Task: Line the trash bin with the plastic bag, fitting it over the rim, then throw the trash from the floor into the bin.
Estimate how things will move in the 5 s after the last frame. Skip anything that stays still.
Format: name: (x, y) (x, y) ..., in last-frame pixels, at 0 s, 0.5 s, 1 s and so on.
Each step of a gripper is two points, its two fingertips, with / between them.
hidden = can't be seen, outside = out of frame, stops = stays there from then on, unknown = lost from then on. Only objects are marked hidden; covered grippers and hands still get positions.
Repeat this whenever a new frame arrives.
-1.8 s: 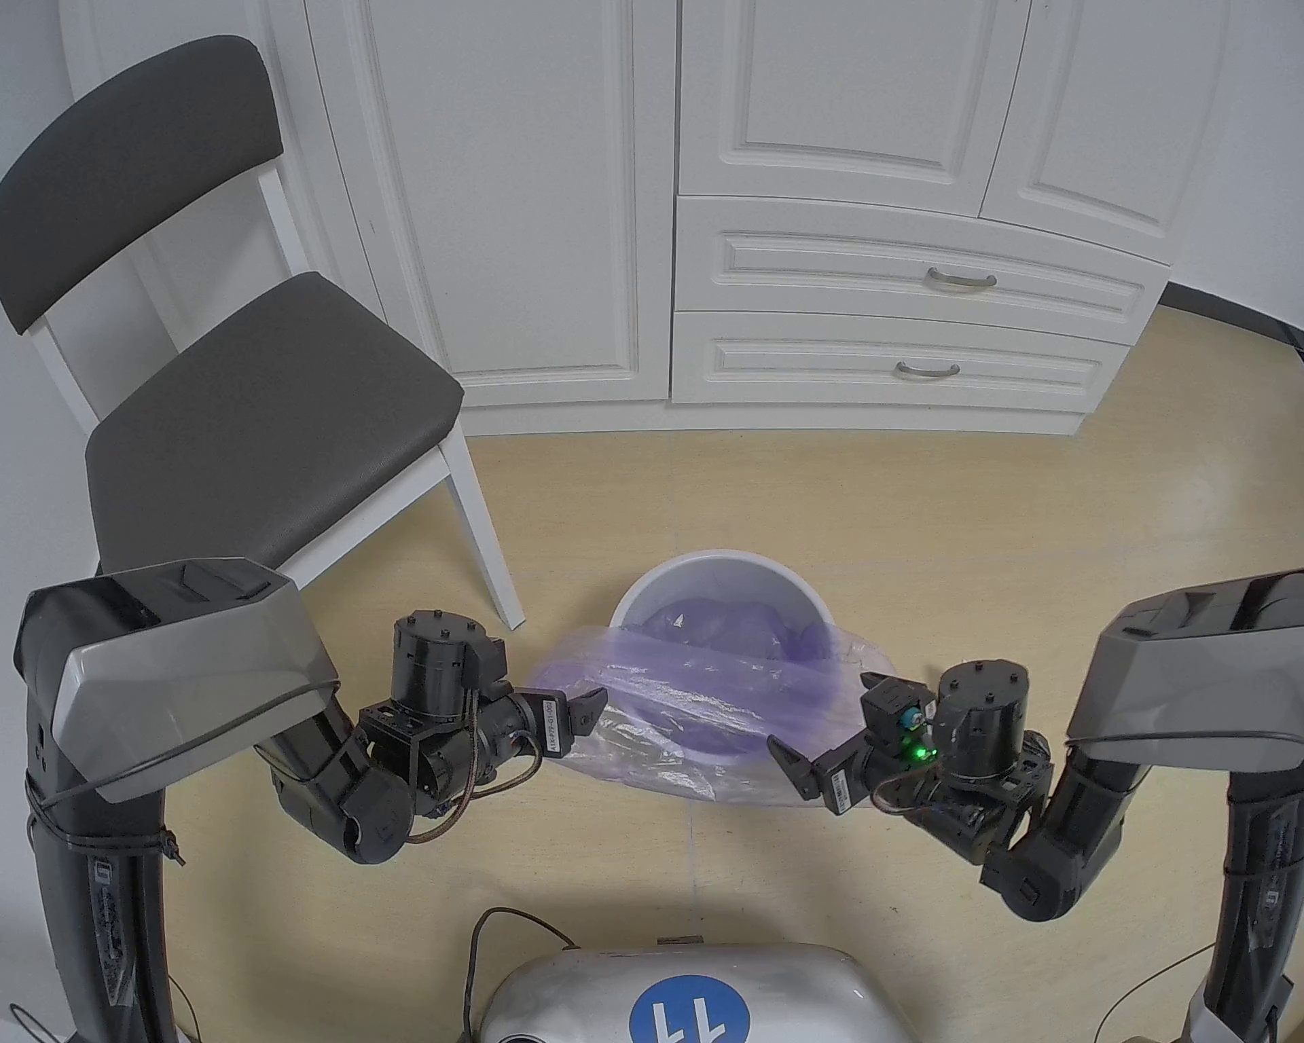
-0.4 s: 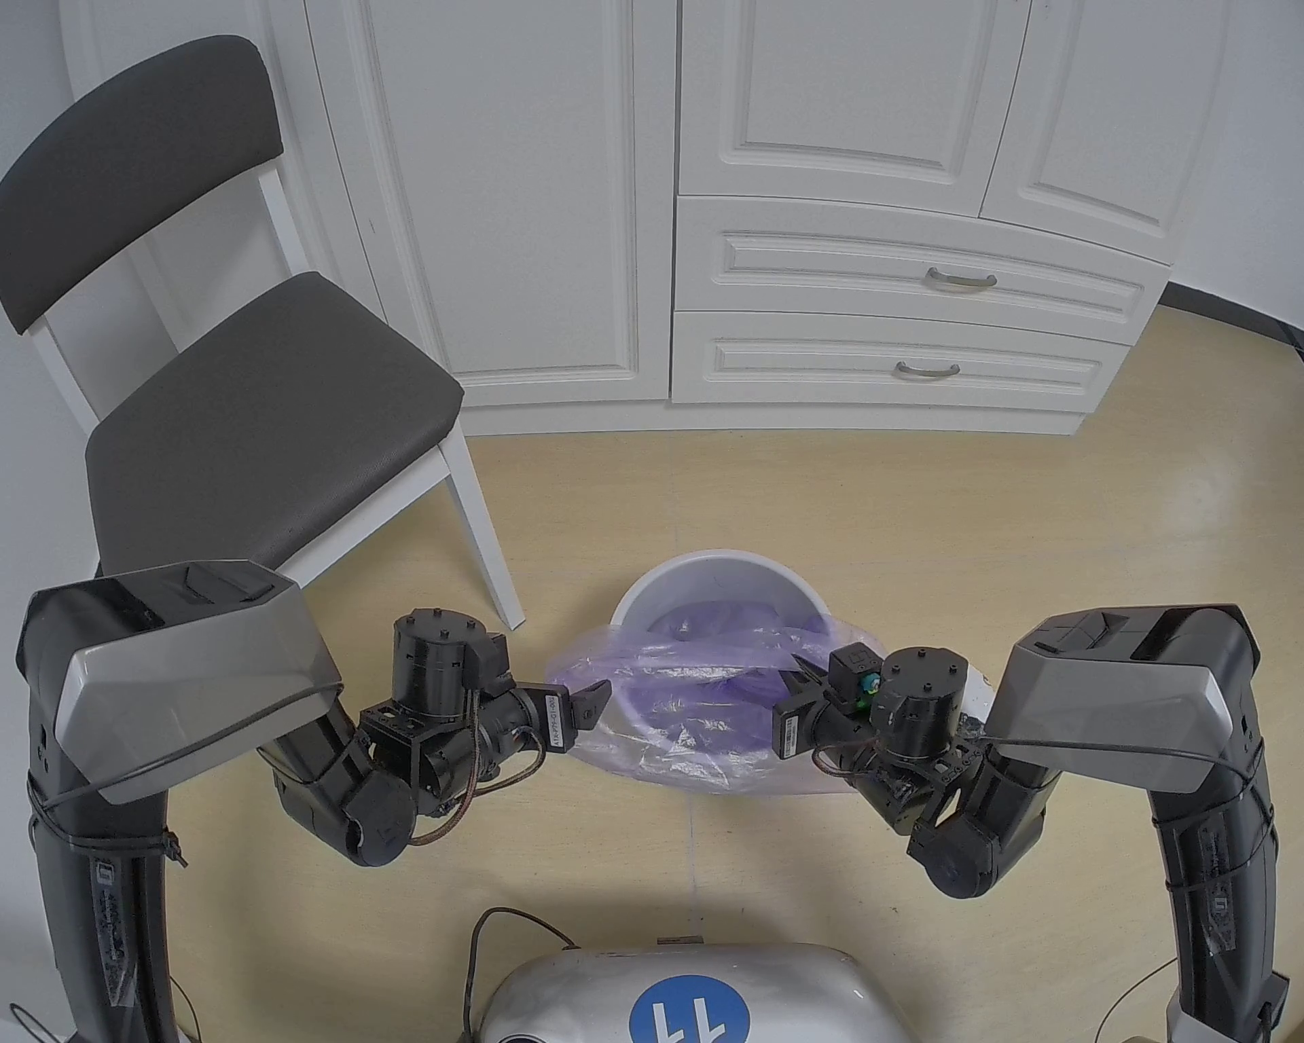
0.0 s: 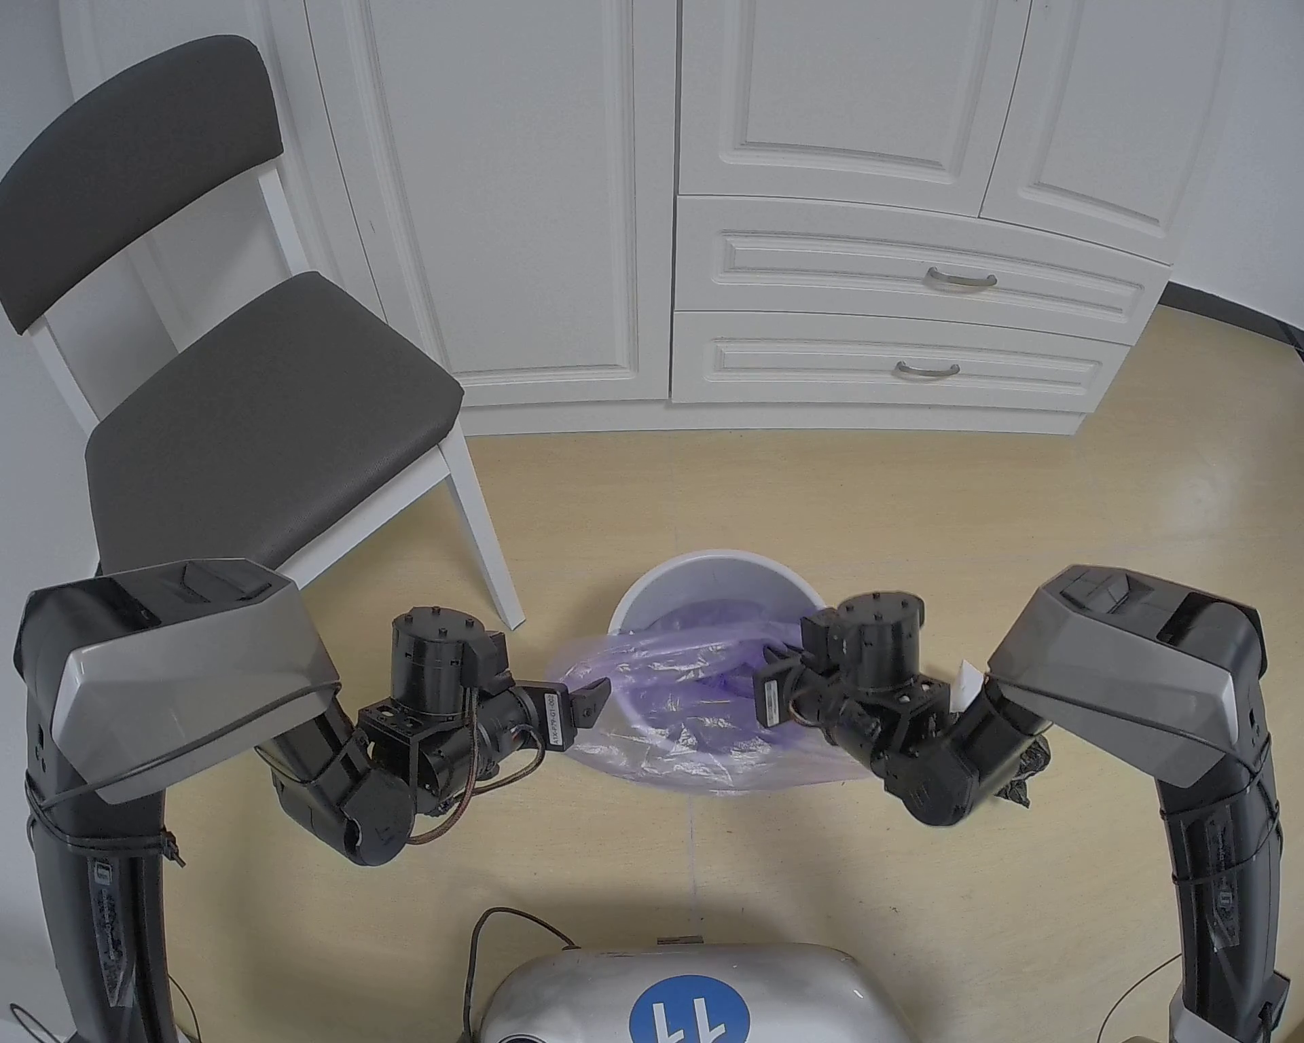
purple plastic bag: (717, 701) (727, 664) (715, 650) (717, 652) (727, 648) (732, 643) (731, 640) (727, 642) (721, 653) (714, 664) (711, 667)
robot's left gripper: (511, 682)/(604, 689) (505, 676)/(599, 682) (499, 660)/(594, 664) (504, 658)/(600, 662) (512, 635)/(611, 635) (529, 588)/(624, 589) (496, 575)/(587, 571) (485, 566)/(571, 558) (474, 622)/(556, 620) (465, 644)/(550, 646) (460, 629)/(548, 636)
robot's right gripper: (769, 651)/(774, 649) (732, 522)/(737, 521) (714, 499)/(718, 499) (661, 499)/(748, 498) (739, 568)/(828, 573) (839, 591)/(922, 601) (849, 592)/(925, 608) (848, 581)/(915, 611) (844, 611)/(909, 639) (861, 593)/(928, 621) (846, 632)/(923, 643)

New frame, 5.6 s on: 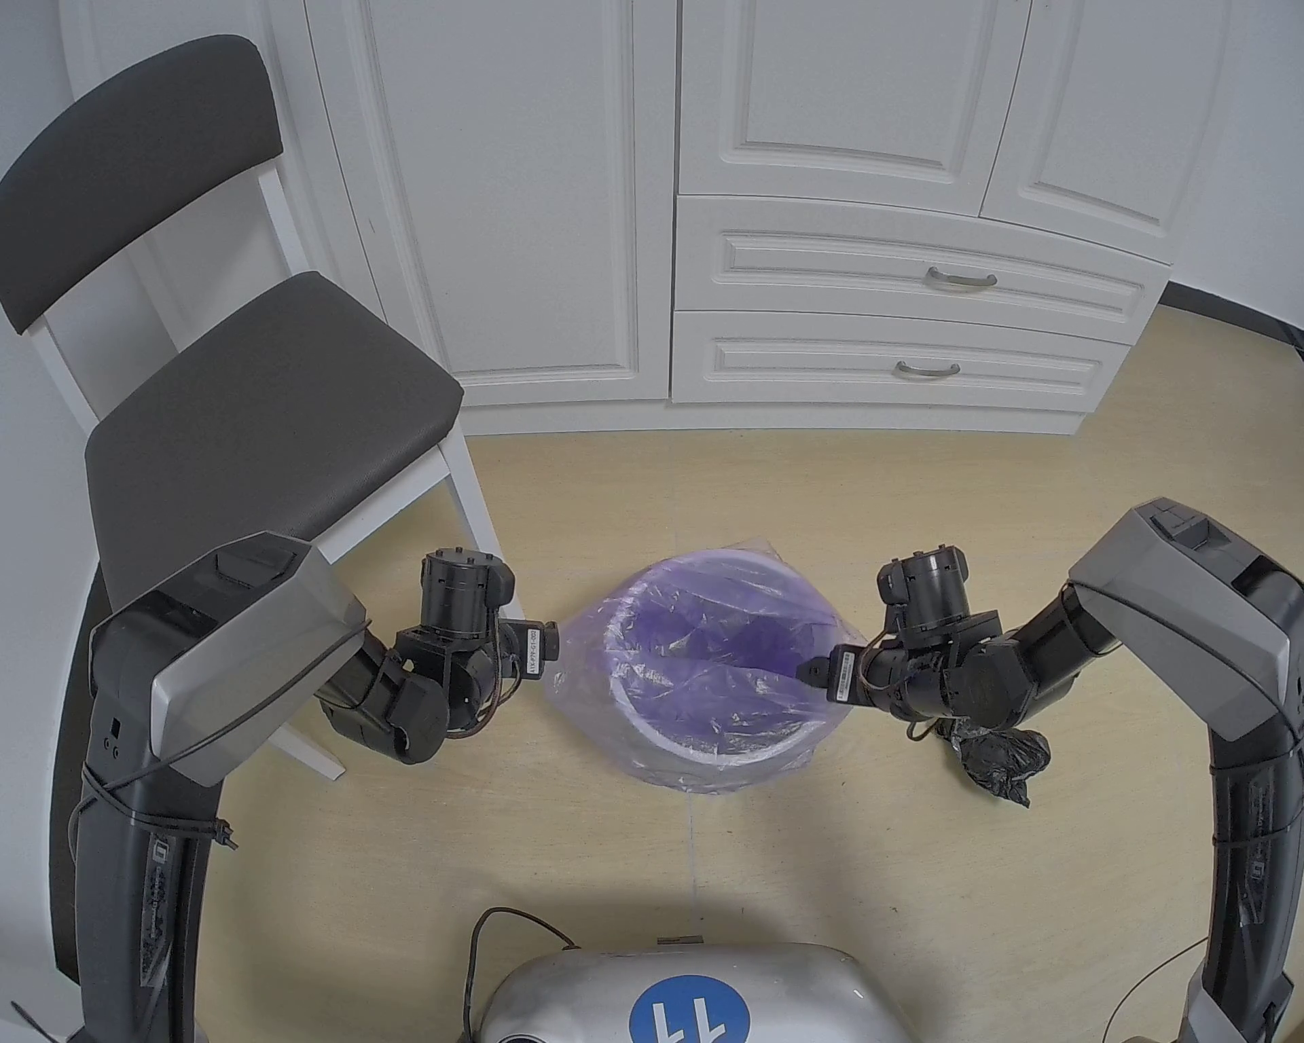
robot's left gripper: (461, 624)/(550, 632) (464, 630)/(553, 638) (481, 630)/(570, 637) (527, 631)/(620, 632) (565, 635)/(659, 636) (570, 662)/(664, 669) (529, 691)/(625, 705) (506, 694)/(603, 707) (499, 677)/(597, 687) stops
robot's right gripper: (804, 673)/(885, 684) (812, 801)/(891, 775) (782, 780)/(865, 771) (724, 783)/(809, 777) (718, 800)/(803, 791) (722, 805)/(807, 795) (734, 799)/(819, 787) (752, 785)/(837, 771) (762, 778)/(846, 764) (782, 772)/(865, 754) (812, 766)/(893, 742)

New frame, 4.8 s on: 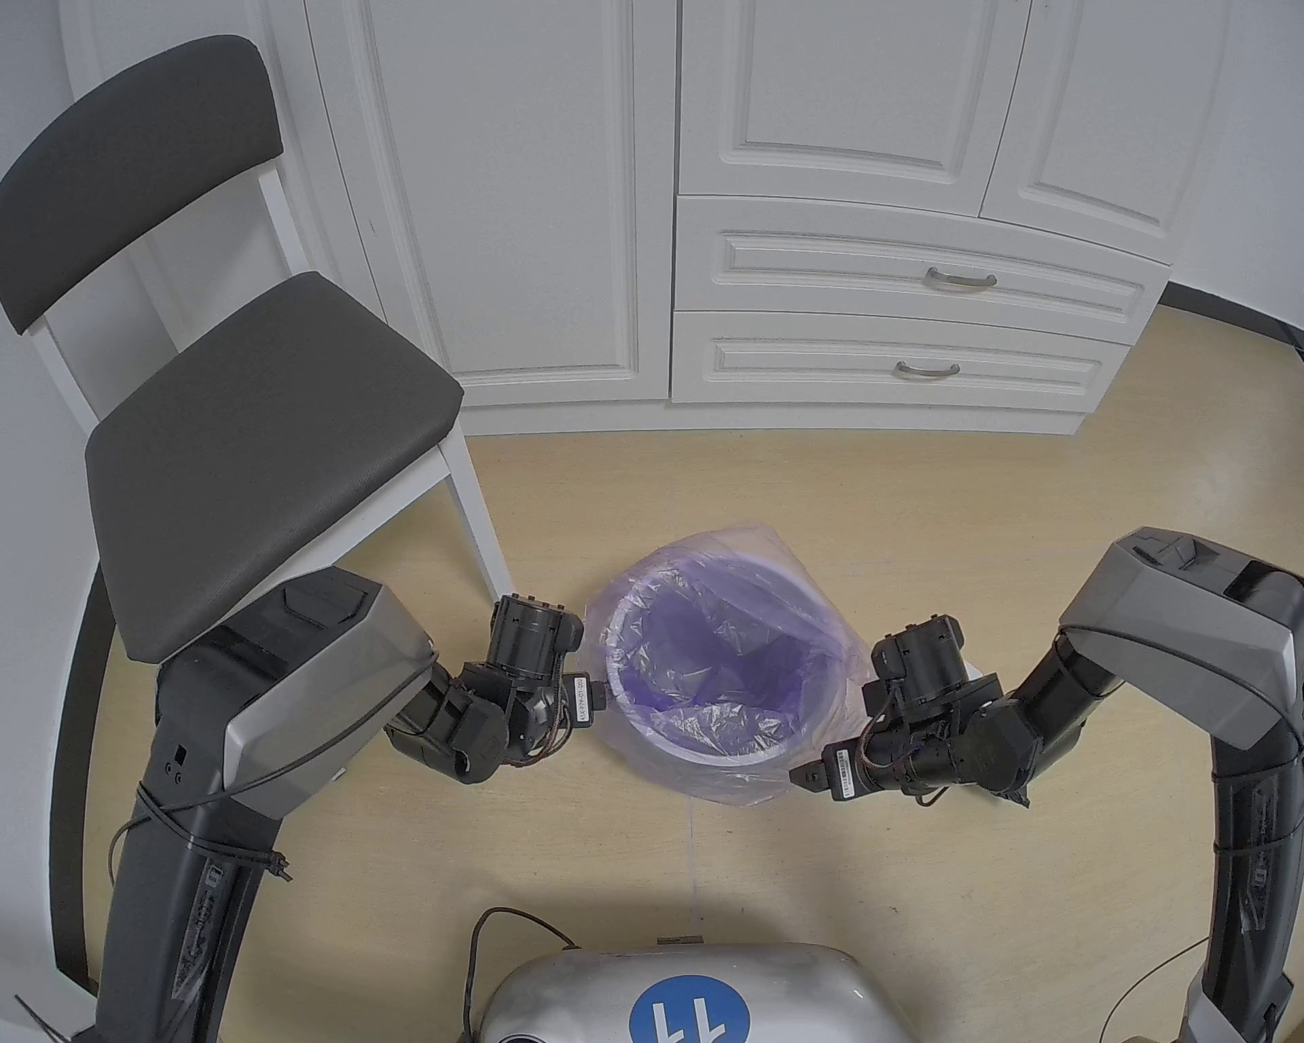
robot's left gripper: (506, 694)/(593, 691) (496, 679)/(588, 679) (507, 680)/(596, 678) (516, 696)/(600, 692) (499, 688)/(586, 688) (475, 654)/(566, 655) (472, 644)/(563, 644) (465, 636)/(556, 634) stops
robot's right gripper: (797, 776)/(878, 754) (847, 719)/(926, 703) (832, 666)/(906, 677) (832, 705)/(902, 720) (856, 683)/(931, 692) (824, 604)/(903, 625) (780, 631)/(857, 654) (782, 560)/(851, 601) (790, 538)/(853, 584) (794, 544)/(858, 591) (815, 544)/(880, 589)

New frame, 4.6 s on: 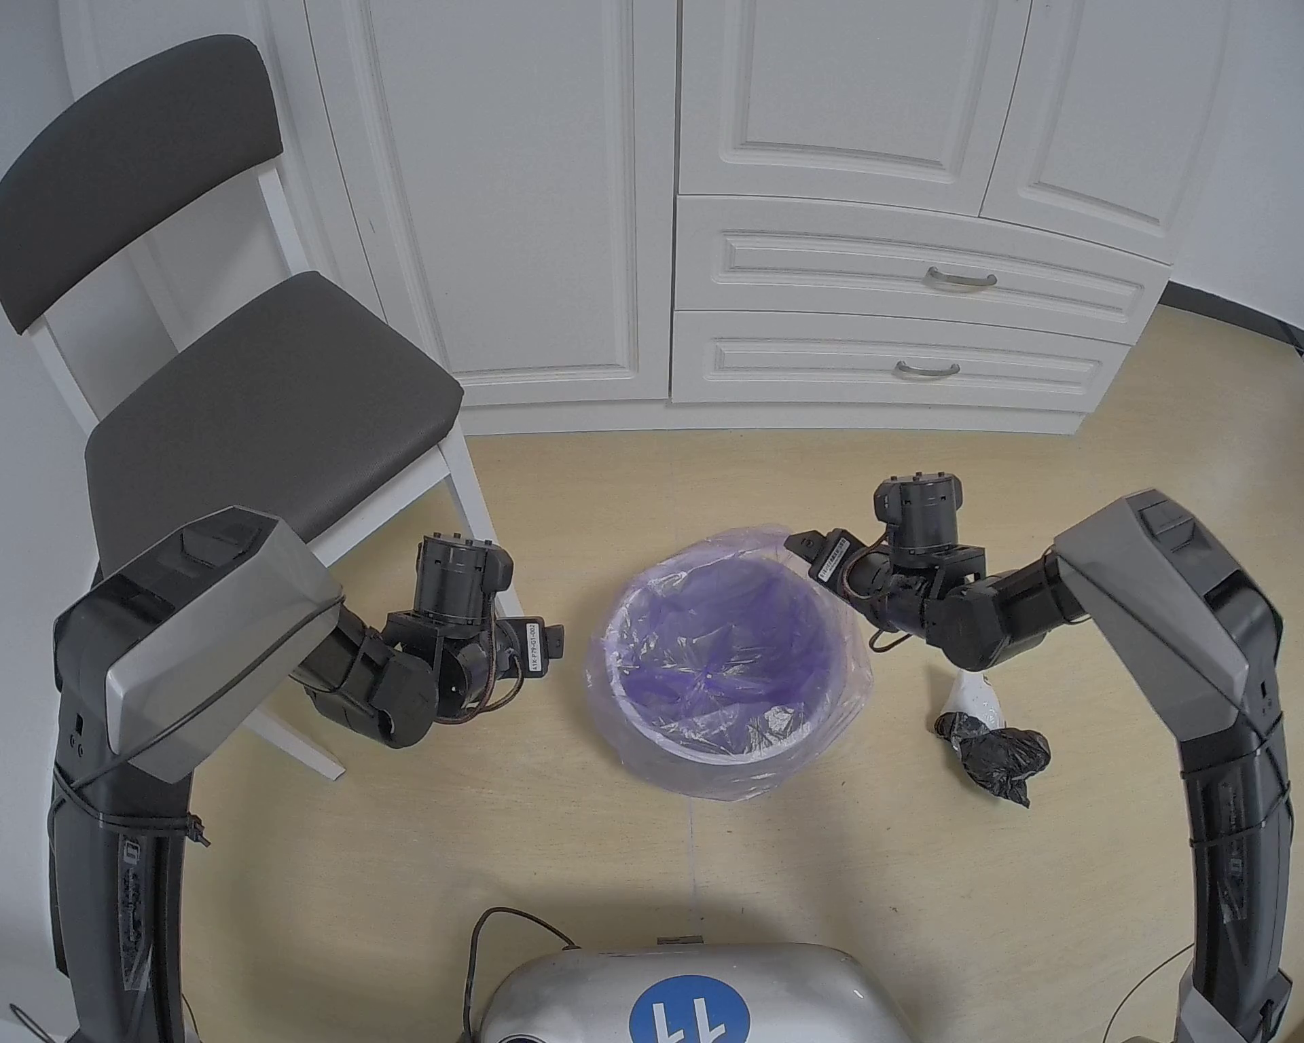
robot's left gripper: (466, 637)/(557, 636) (464, 637)/(555, 635) (465, 639)/(555, 638) (469, 640)/(560, 639) (460, 635)/(554, 635) (437, 591)/(539, 597) (424, 559)/(529, 567) (433, 564)/(539, 572) (437, 568)/(542, 578) (445, 576)/(549, 585) (459, 597)/(561, 609)
robot's right gripper: (791, 546)/(856, 592) (814, 556)/(879, 599) (834, 599)/(896, 638) (837, 607)/(899, 645) (884, 596)/(959, 616) (978, 648)/(1047, 623) (975, 709)/(1039, 689) (964, 710)/(1025, 711) (946, 693)/(1006, 705) (954, 685)/(1013, 698) (939, 674)/(999, 686)

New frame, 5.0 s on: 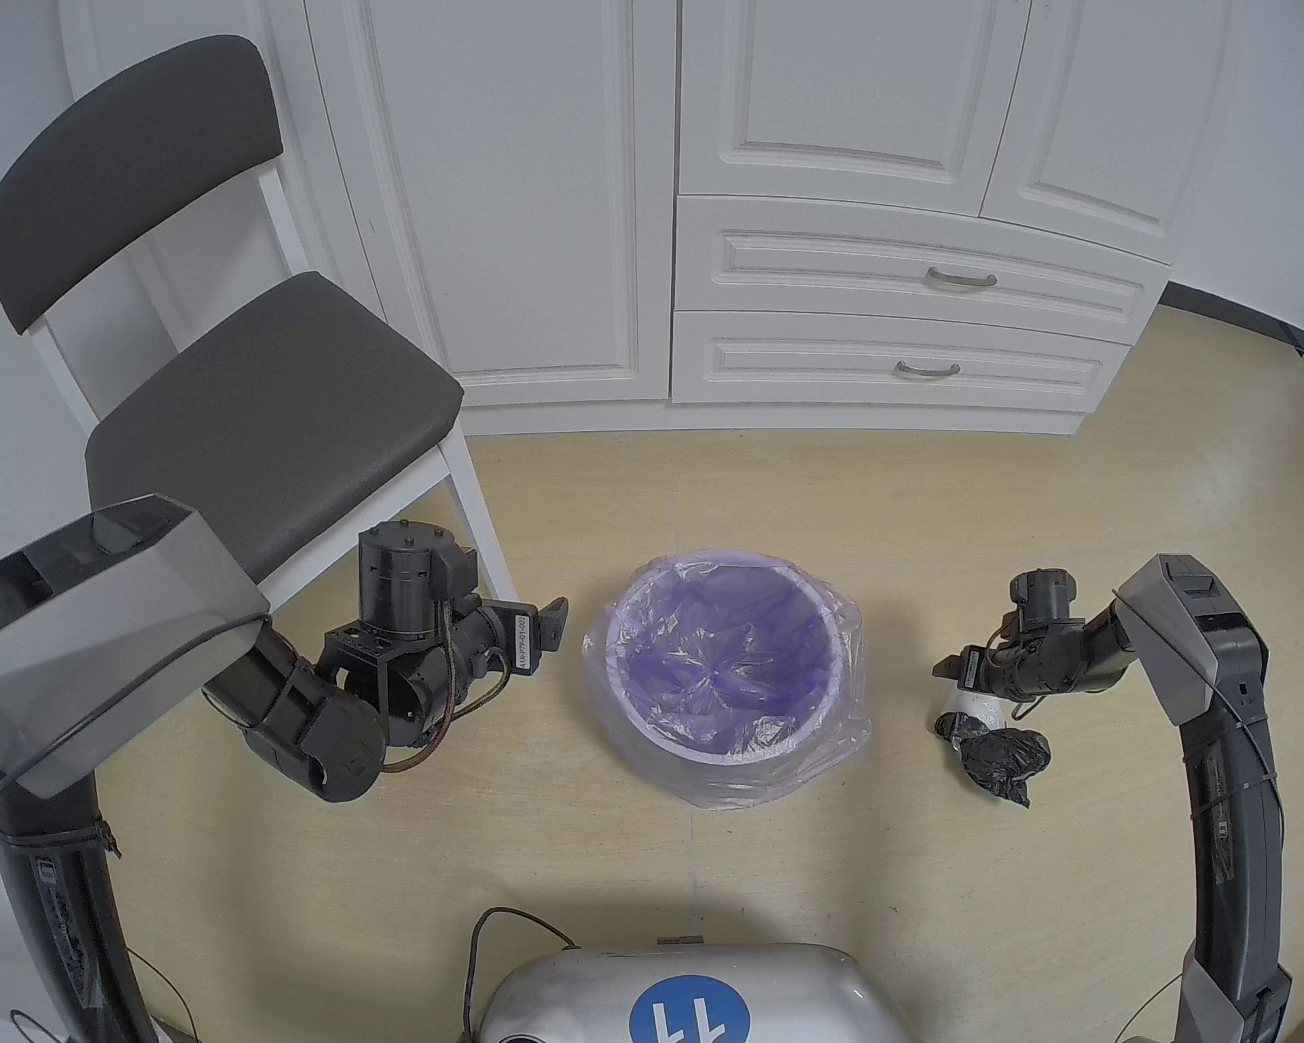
robot's left gripper: (459, 597)/(561, 609) (461, 603)/(561, 616) (459, 603)/(560, 618) (464, 605)/(564, 619) (469, 623)/(565, 637) (459, 618)/(555, 630) (458, 616)/(554, 628) (465, 629)/(560, 641) (468, 646)/(560, 658) (485, 649)/(565, 664) (518, 668)/(595, 683)
robot's right gripper: (939, 674)/(999, 686) (899, 650)/(963, 661) (863, 639)/(928, 656) (843, 640)/(905, 658) (848, 654)/(910, 673) (885, 616)/(942, 644) (831, 619)/(890, 649) (819, 666)/(879, 686) (827, 662)/(887, 690) (864, 614)/(912, 659) (863, 620)/(912, 663)

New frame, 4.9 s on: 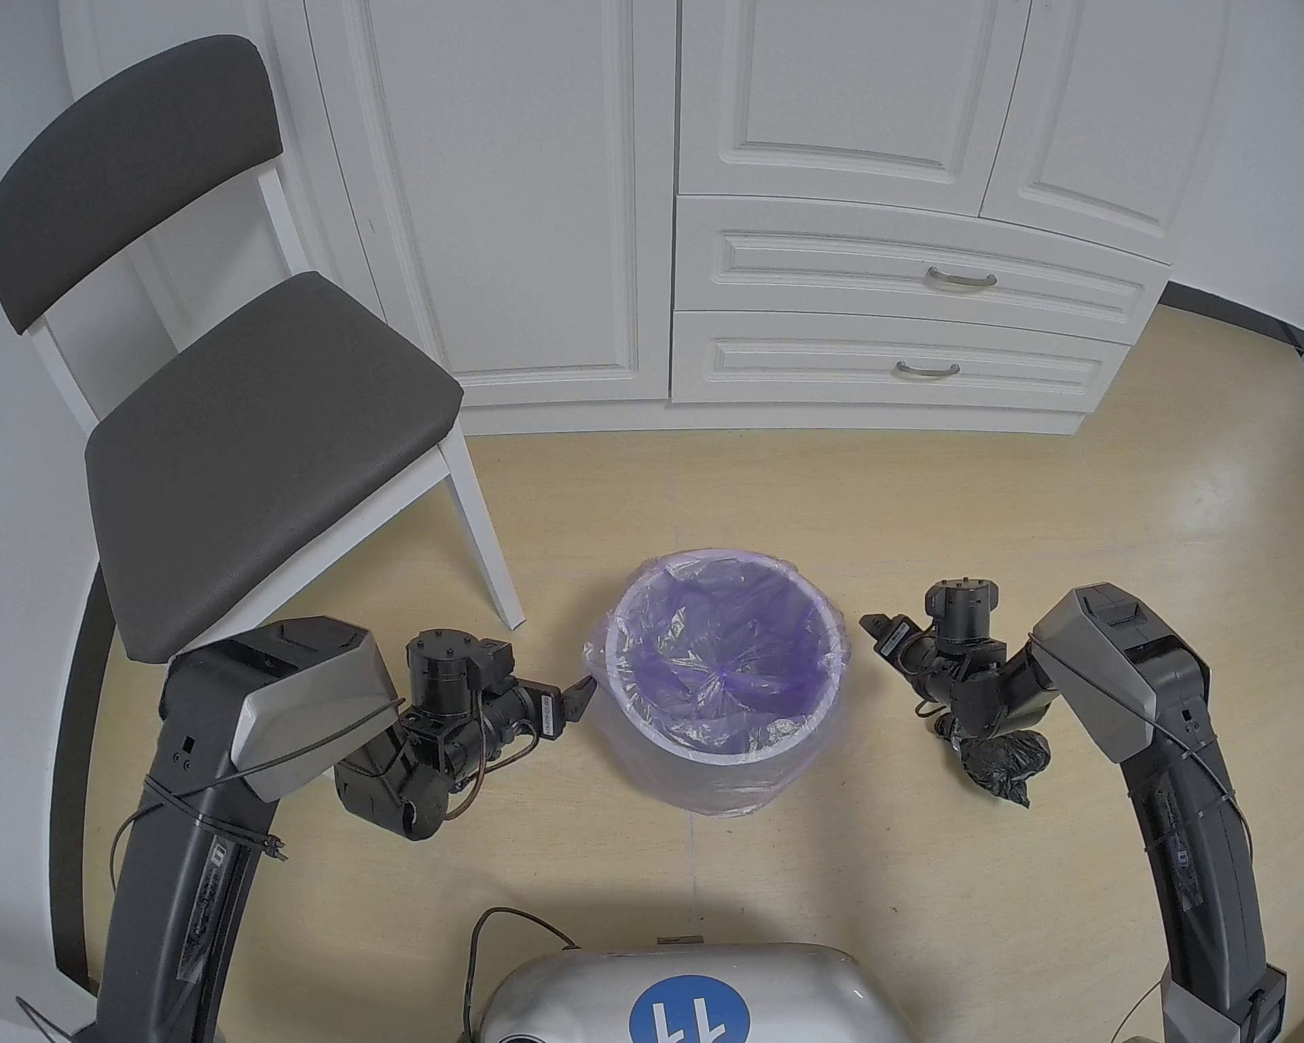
black and white crumpled trash: (990, 739) (990, 739) (990, 739) (990, 739) (990, 739) (990, 739) (988, 743) (987, 743) (1030, 676) (1075, 617) (1120, 563)
robot's left gripper: (513, 667)/(591, 683) (532, 641)/(607, 653) (539, 668)/(611, 682) (511, 658)/(587, 673) (442, 692)/(528, 721) (427, 688)/(527, 722) (422, 683)/(532, 720) (382, 645)/(489, 706) (317, 546)/(420, 607) (267, 499)/(374, 544) (263, 474)/(374, 513)
robot's right gripper: (864, 623)/(913, 667) (866, 613)/(913, 656) (867, 607)/(914, 649) (870, 609)/(922, 647) (926, 647)/(995, 643) (970, 703)/(1033, 689) (940, 726)/(1000, 713) (959, 736)/(967, 735) (1000, 670)/(1006, 671) (1113, 534)/(1119, 535) (1212, 468)/(1218, 469)

